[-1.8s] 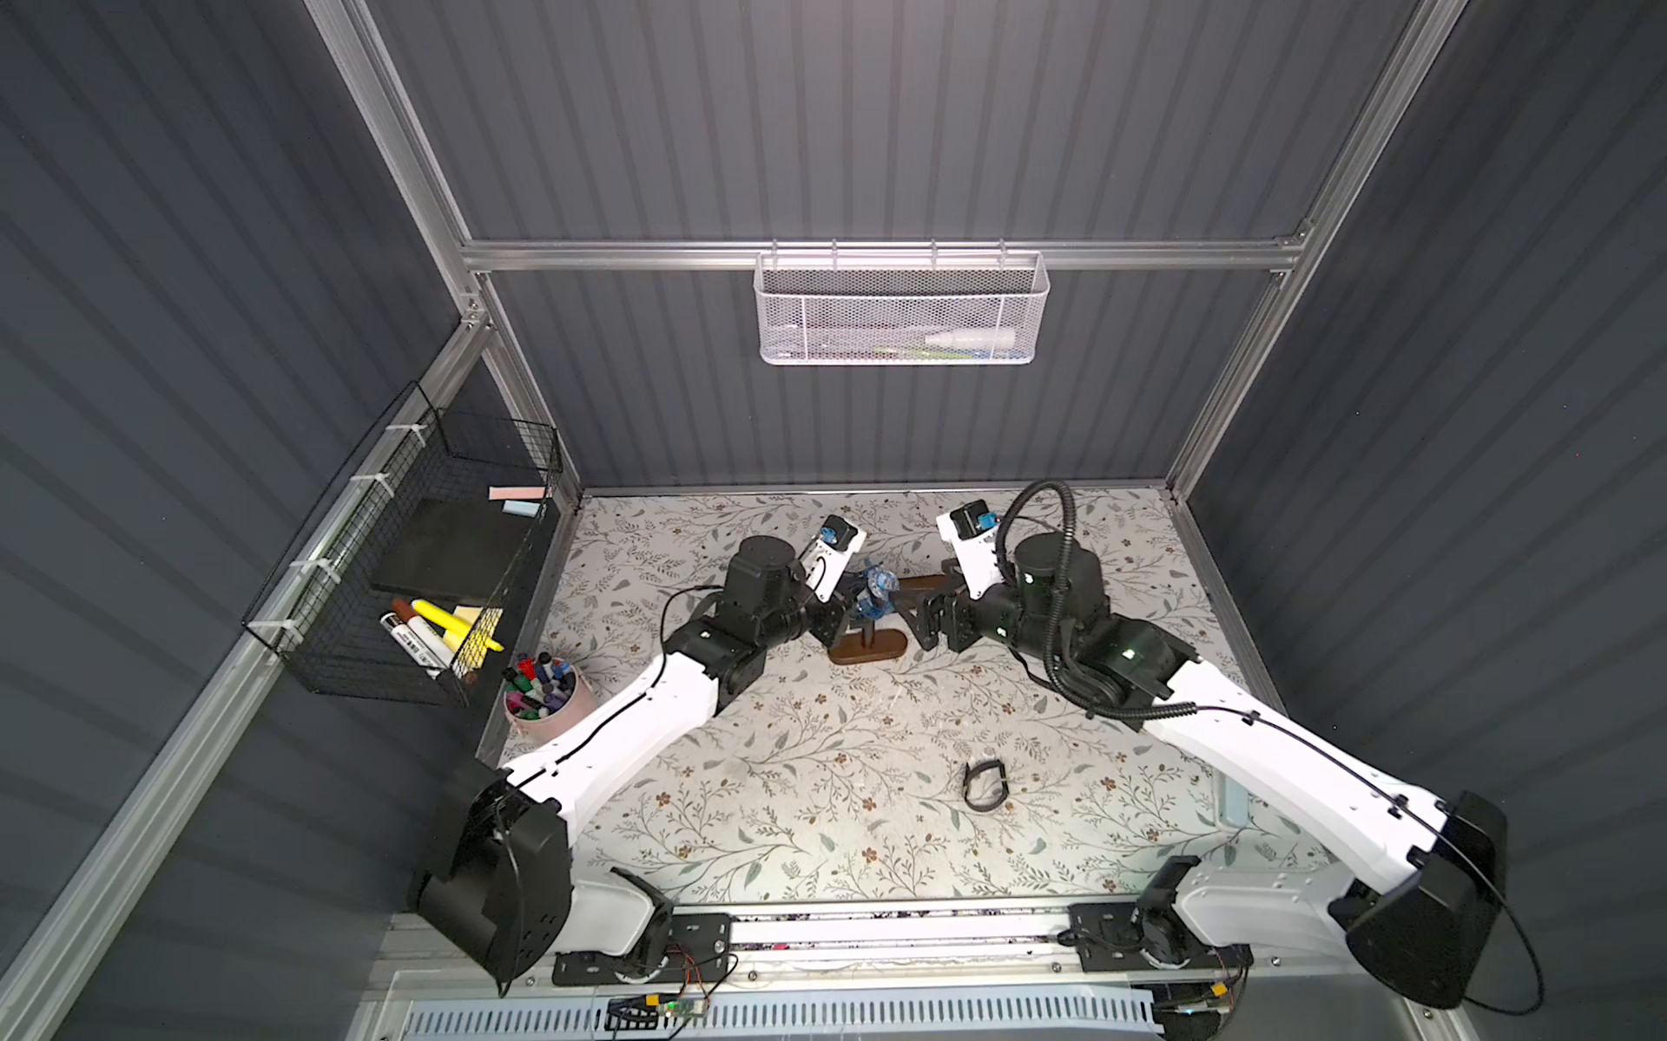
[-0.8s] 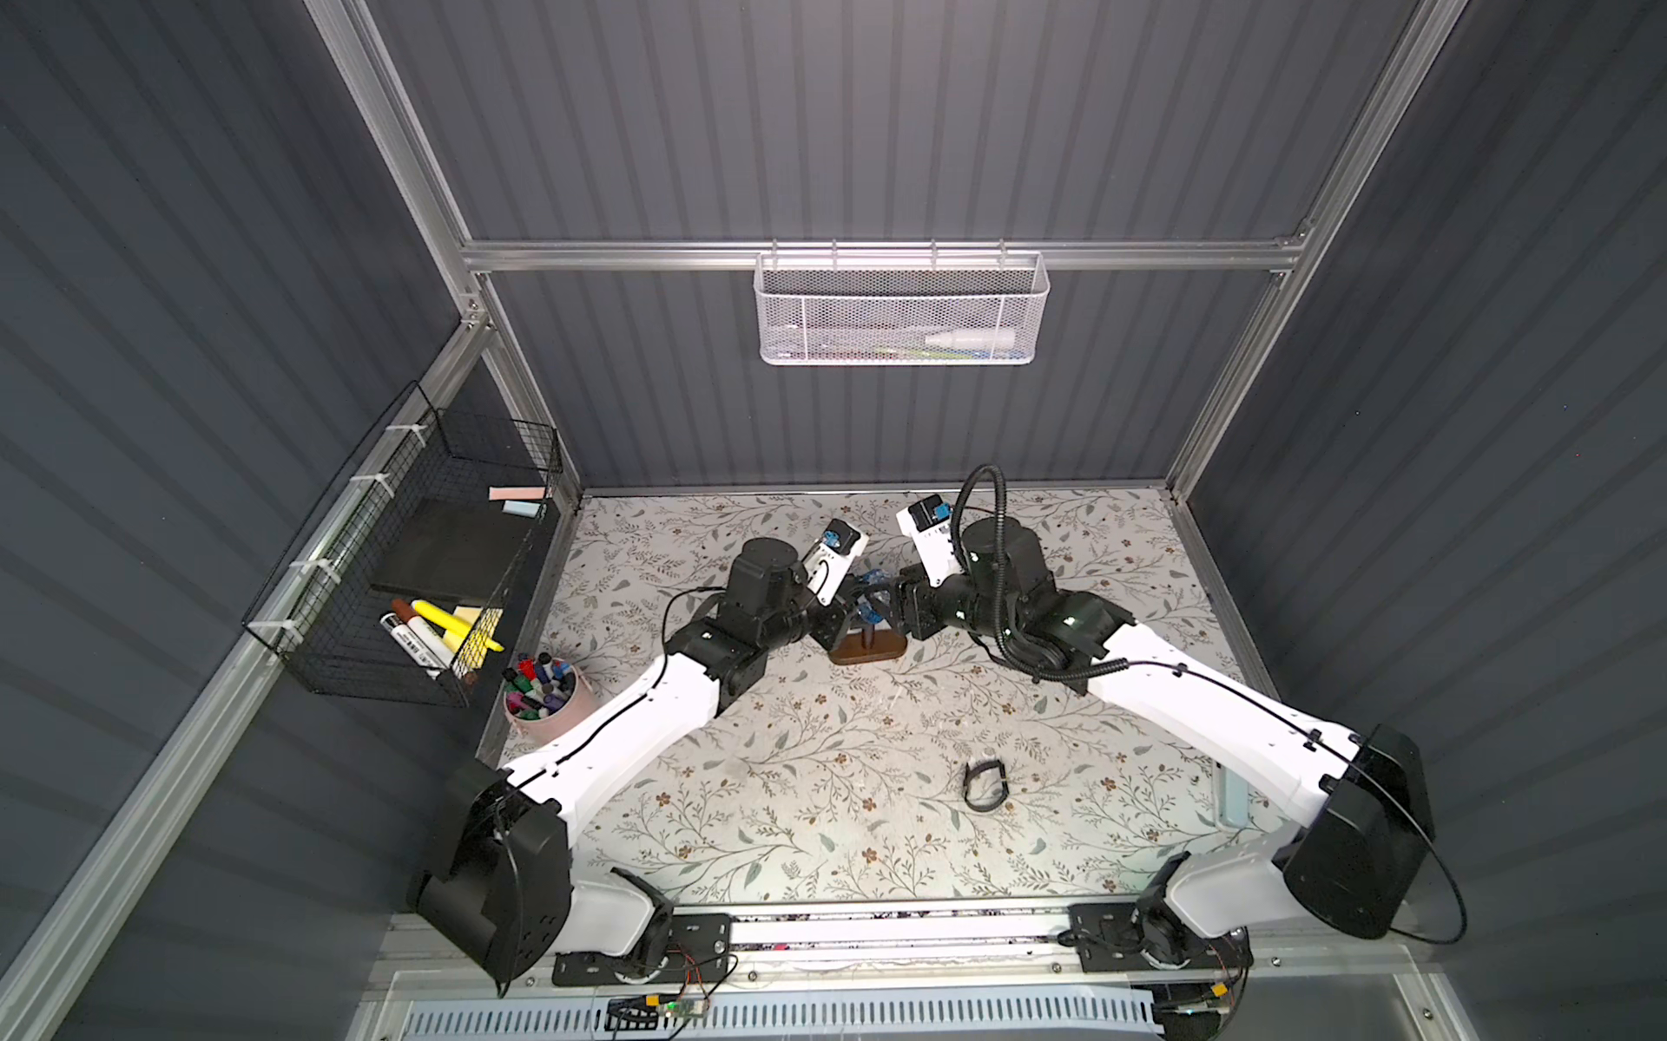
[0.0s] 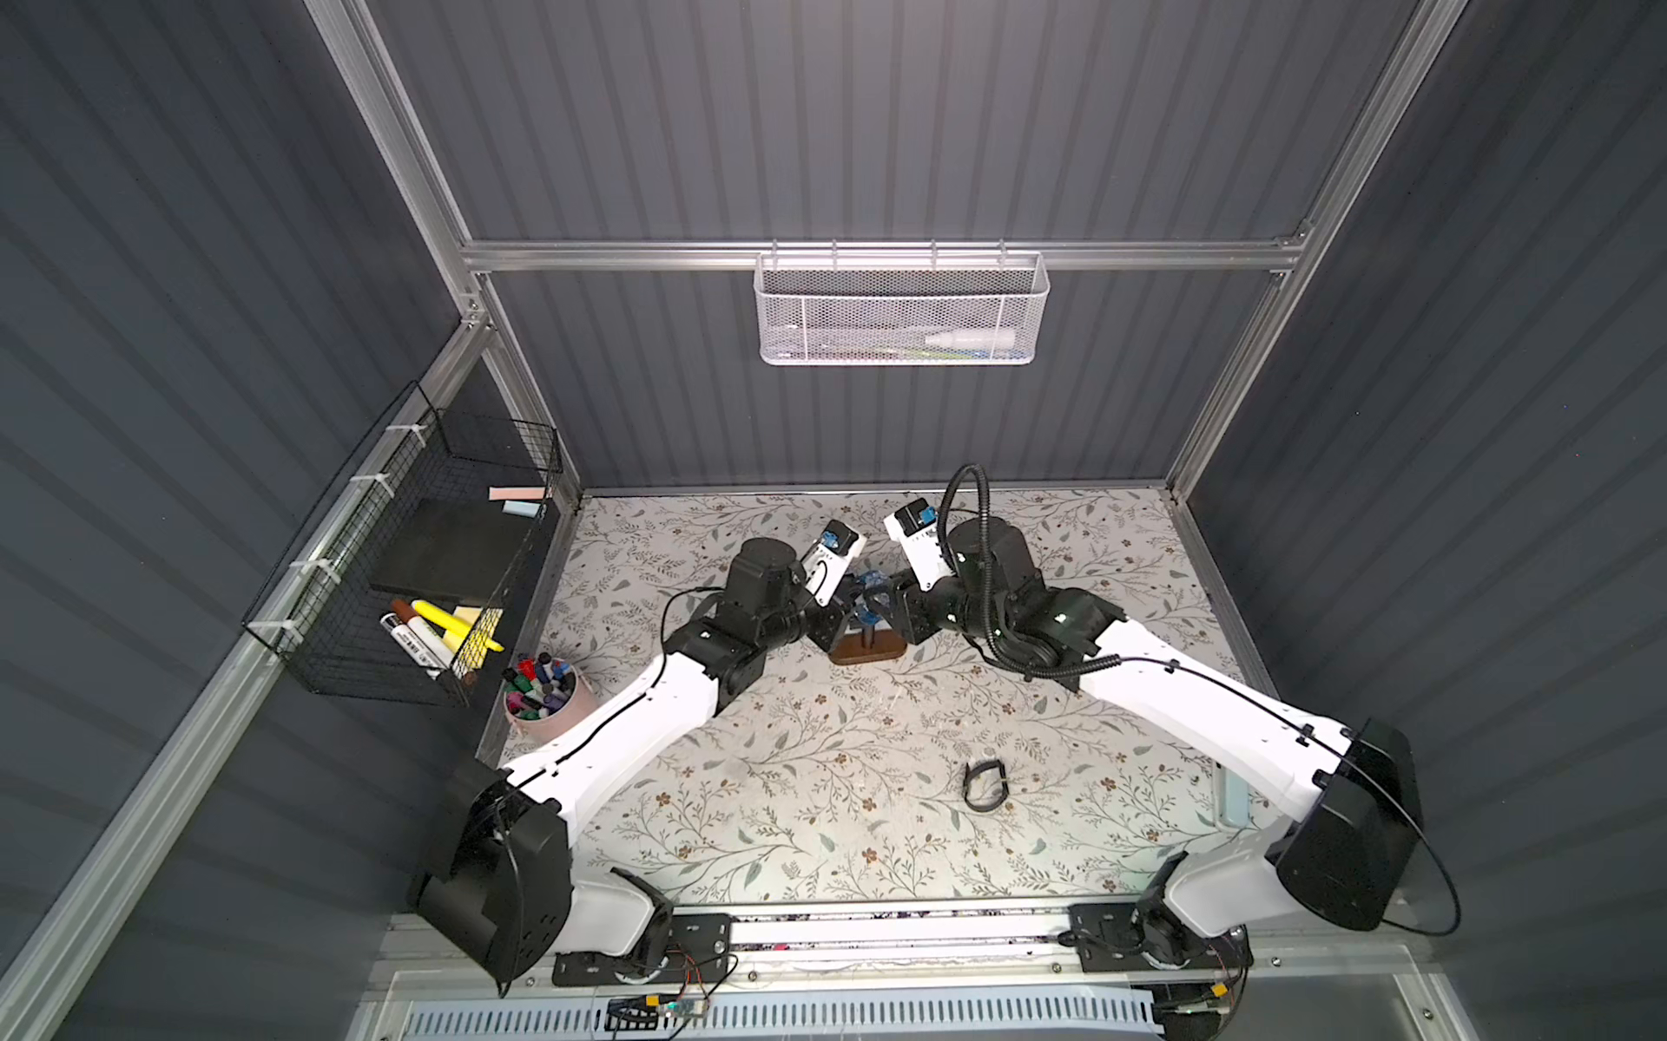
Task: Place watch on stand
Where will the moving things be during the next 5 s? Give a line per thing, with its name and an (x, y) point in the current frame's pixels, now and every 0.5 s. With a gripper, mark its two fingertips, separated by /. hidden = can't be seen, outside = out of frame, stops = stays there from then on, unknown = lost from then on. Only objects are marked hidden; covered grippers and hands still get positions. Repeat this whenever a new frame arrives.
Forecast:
blue wristwatch: (878, 596) (894, 585) (930, 579) (983, 583) (983, 596) (975, 598) (964, 592) (956, 588) (948, 590) (934, 592) (919, 595)
robot's left gripper: (861, 583)/(862, 584) (856, 581)/(865, 590) (803, 547)/(827, 560) (773, 567)/(783, 568) (771, 580)/(781, 581) (774, 588)/(783, 589) (776, 595)/(784, 595) (771, 592)/(783, 593) (777, 600)/(789, 602) stops
robot's right gripper: (867, 595)/(889, 582) (870, 596)/(892, 583) (942, 561)/(967, 554) (983, 583)/(1010, 576) (978, 590)/(1005, 583) (971, 589)/(998, 582) (961, 580)/(987, 573) (952, 577)/(978, 569) (945, 574)/(971, 567) (928, 583)/(953, 575) (913, 585)/(937, 576)

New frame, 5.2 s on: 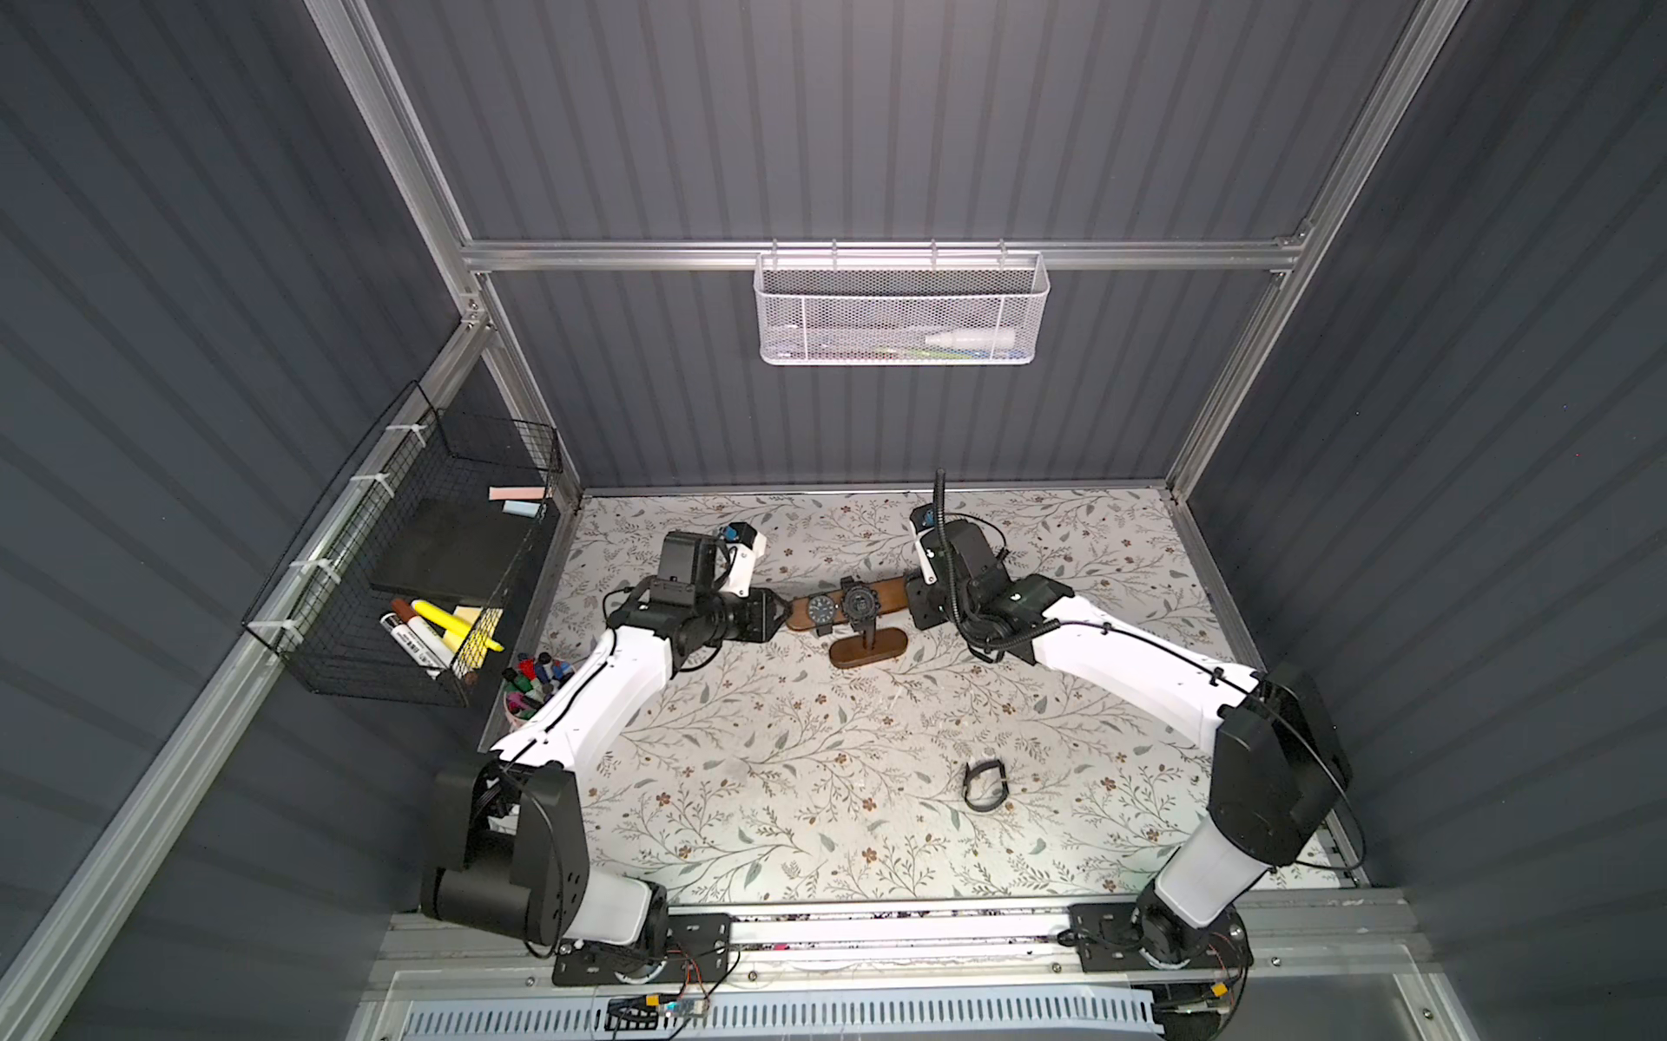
robot's right gripper: (908, 586)/(933, 577) (892, 590)/(917, 580) (883, 593)/(907, 583) (882, 593)/(907, 583) (881, 593)/(908, 583) (879, 593)/(912, 582) (889, 575)/(930, 561) (945, 623)/(989, 615) (987, 757)/(1022, 757) (986, 765)/(1009, 766) (991, 770)/(1009, 771)

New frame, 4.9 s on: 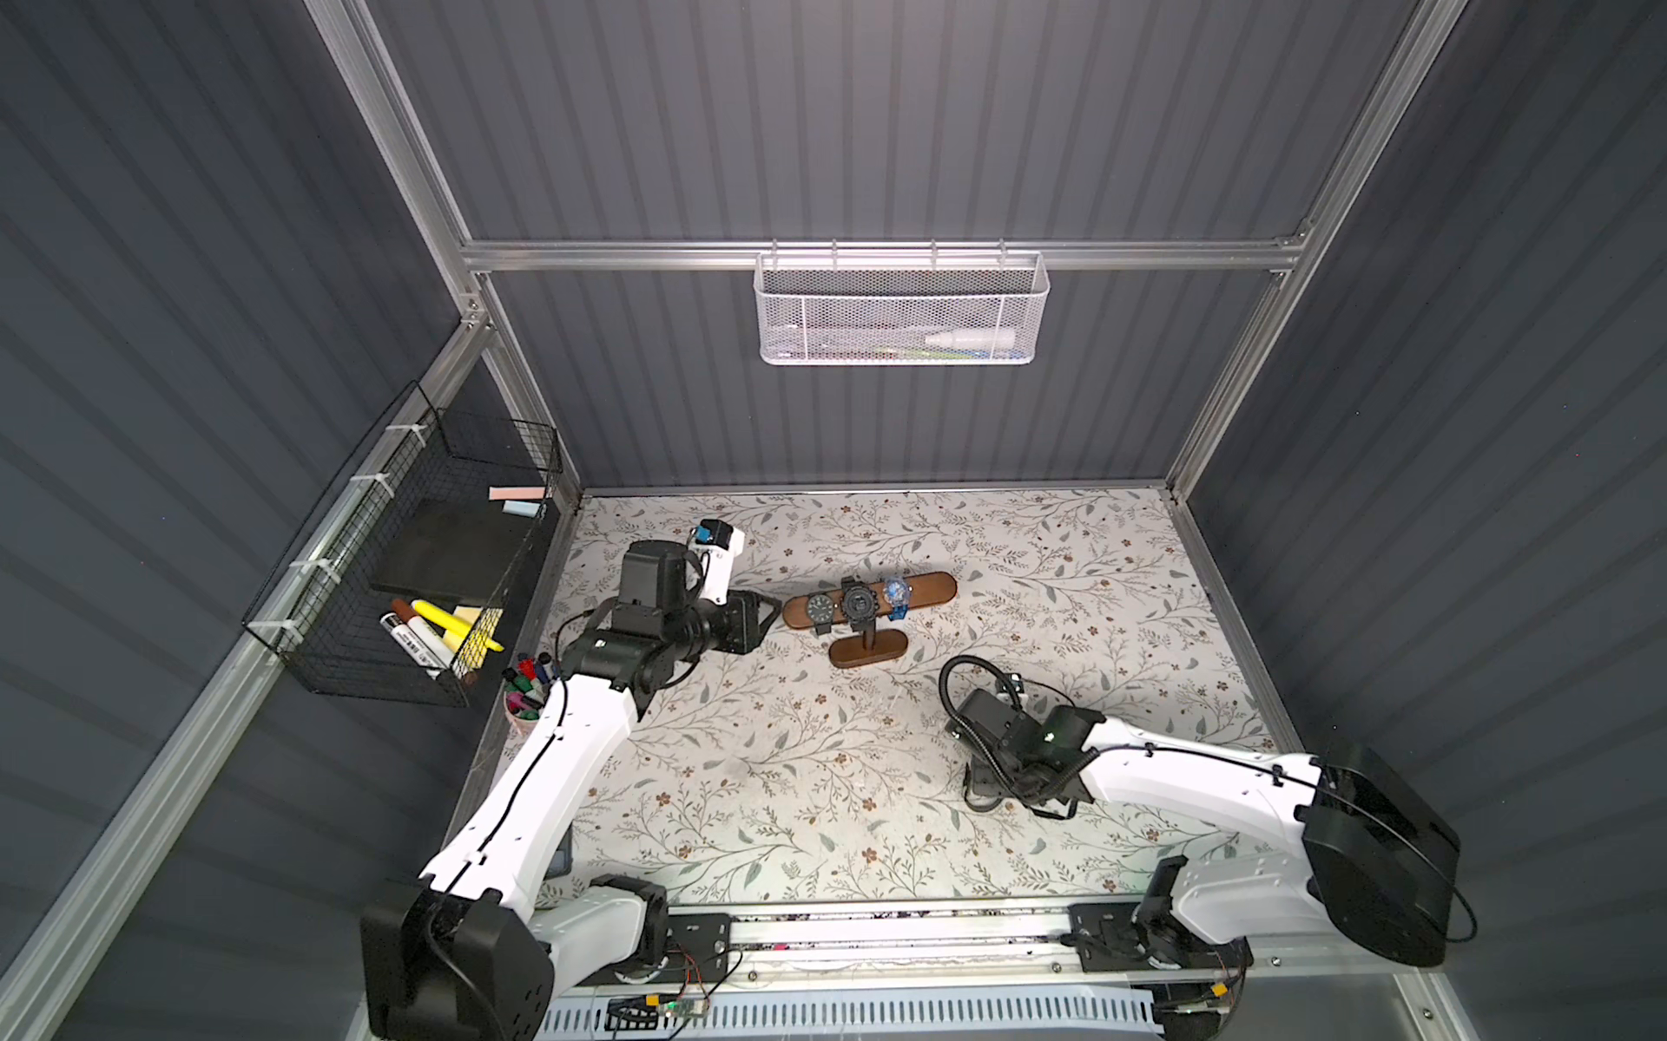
black wristwatch with white dial: (985, 783) (979, 783) (964, 731) (963, 666) (956, 651) stops
robot's left gripper: (759, 601)/(782, 606) (759, 604)/(781, 609) (781, 603)/(801, 607) (866, 621)/(887, 627) (906, 636)/(931, 643) (923, 646)/(947, 652) (930, 646)/(948, 651) (941, 645)/(943, 645) (939, 638)/(941, 638) (952, 633)/(954, 634) (945, 618)/(946, 619)
robot's right gripper: (992, 767)/(1008, 768) (997, 774)/(1005, 775) (983, 717)/(989, 717) (980, 651)/(986, 650) (969, 634)/(976, 633) (969, 633)/(975, 632) (966, 633)/(973, 632) (966, 638)/(972, 636) (954, 648)/(1000, 642) (966, 652)/(996, 646) (971, 647)/(999, 642)

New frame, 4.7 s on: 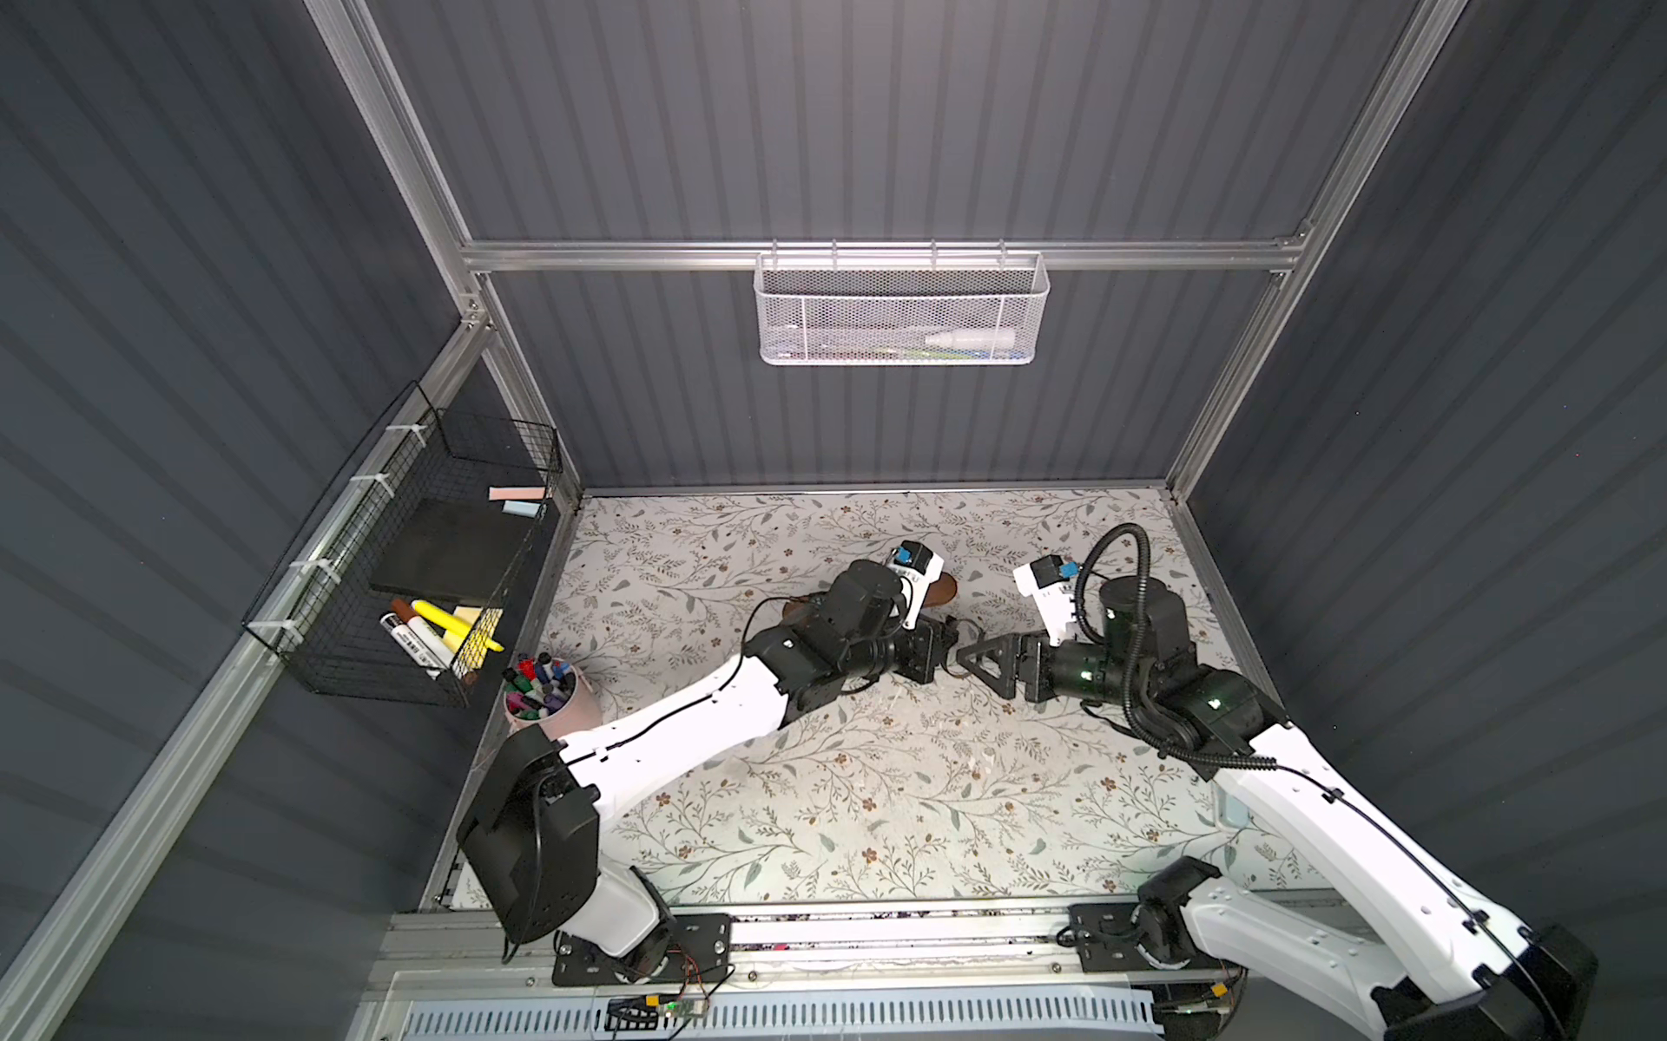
black wristwatch with white dial: (959, 645) (954, 640) (950, 635) (948, 632) (948, 632) (949, 633) (959, 629) (986, 599) (997, 580) (977, 584) (962, 591)
robot's left gripper: (951, 631)/(953, 631) (941, 617)/(943, 618) (942, 618)/(944, 618) (942, 618)/(944, 618) (942, 618)/(944, 619) (942, 618)/(944, 619) (909, 597)/(931, 607) (777, 560)/(805, 563) (763, 591)/(784, 591) (768, 603)/(785, 603) (772, 611)/(786, 611)
robot's right gripper: (959, 655)/(986, 650) (976, 638)/(1001, 635) (961, 633)/(982, 633) (961, 629)/(980, 628) (956, 627)/(974, 627) (955, 630)/(967, 629) (963, 629)/(979, 629) (991, 589)/(1015, 586) (998, 570)/(1025, 564) (970, 575)/(996, 566) (959, 577)/(986, 567)

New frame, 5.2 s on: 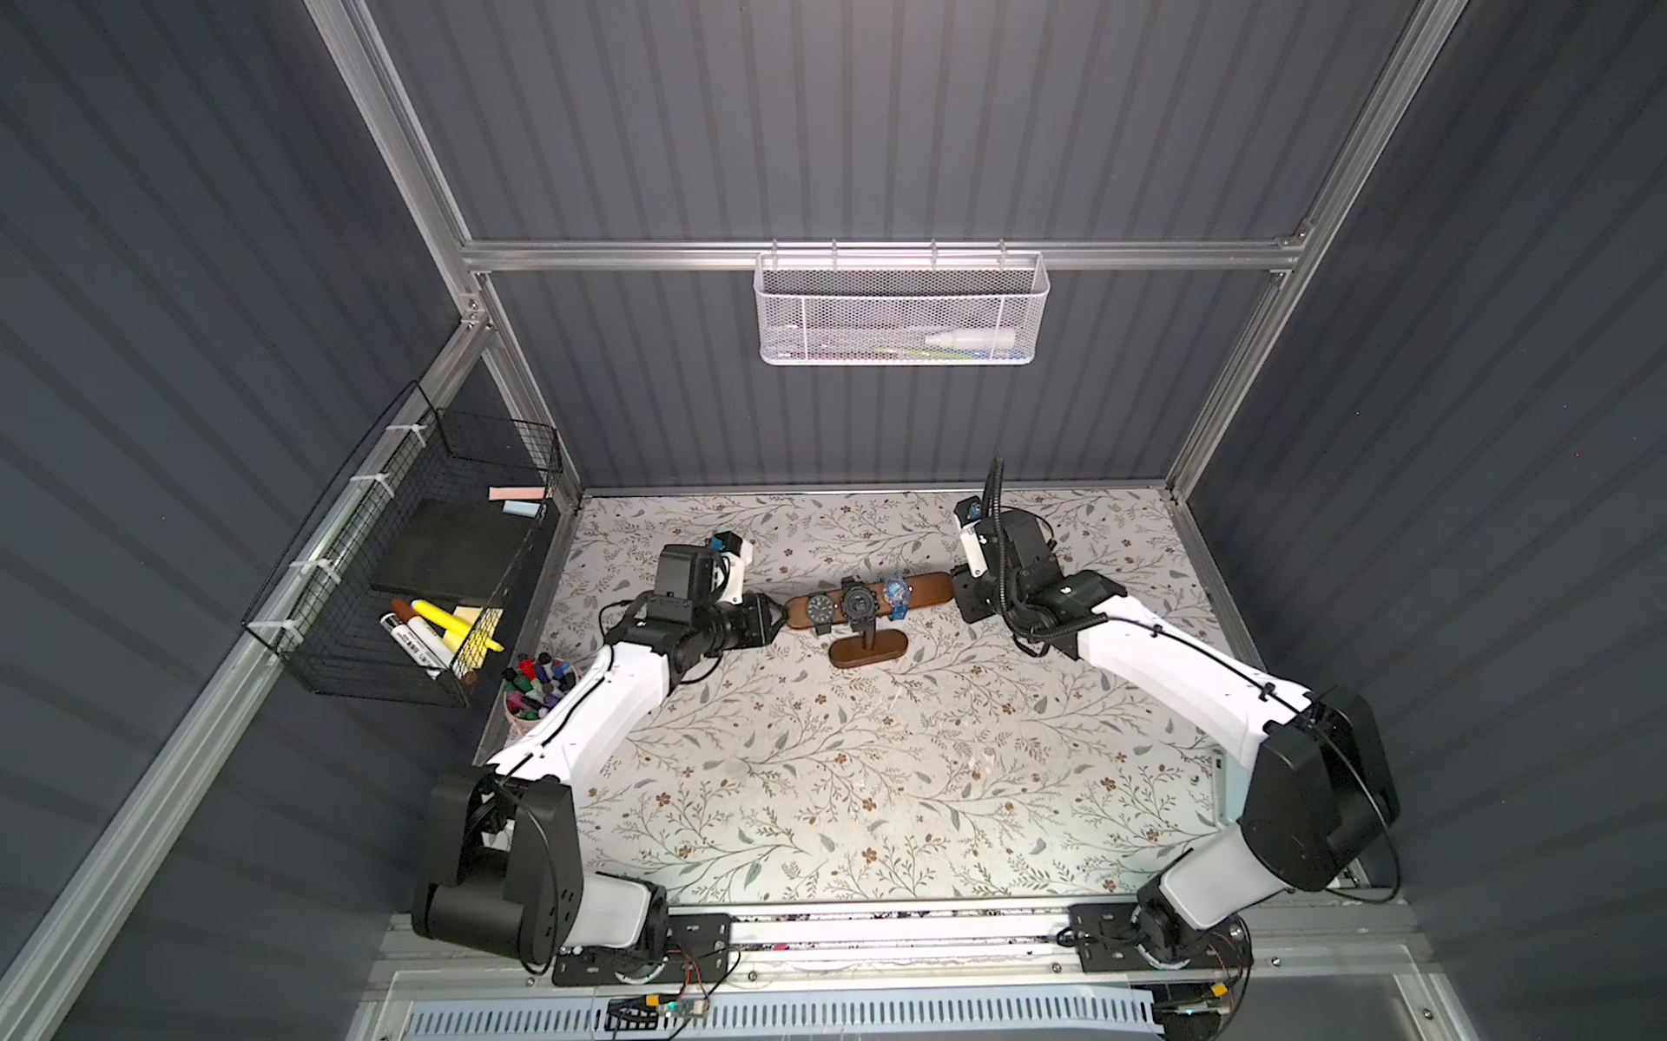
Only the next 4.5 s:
black wristwatch with white dial: (959, 591) (942, 592) (927, 593) stops
robot's left gripper: (772, 610)/(786, 610) (773, 609)/(788, 609) (774, 609)/(788, 609) (774, 609)/(788, 609) (774, 609)/(788, 609) (774, 610)/(789, 610) (717, 585)/(776, 585) (631, 650)/(695, 638) (629, 637)/(691, 623) (634, 631)/(696, 618)
robot's right gripper: (956, 579)/(981, 569) (935, 577)/(961, 566) (922, 589)/(947, 579) (913, 591)/(938, 581) (911, 591)/(943, 579) (921, 576)/(964, 560) (1054, 568)/(1125, 567) (1089, 649)/(1154, 662) (1104, 641)/(1170, 657) (1064, 643)/(1123, 649)

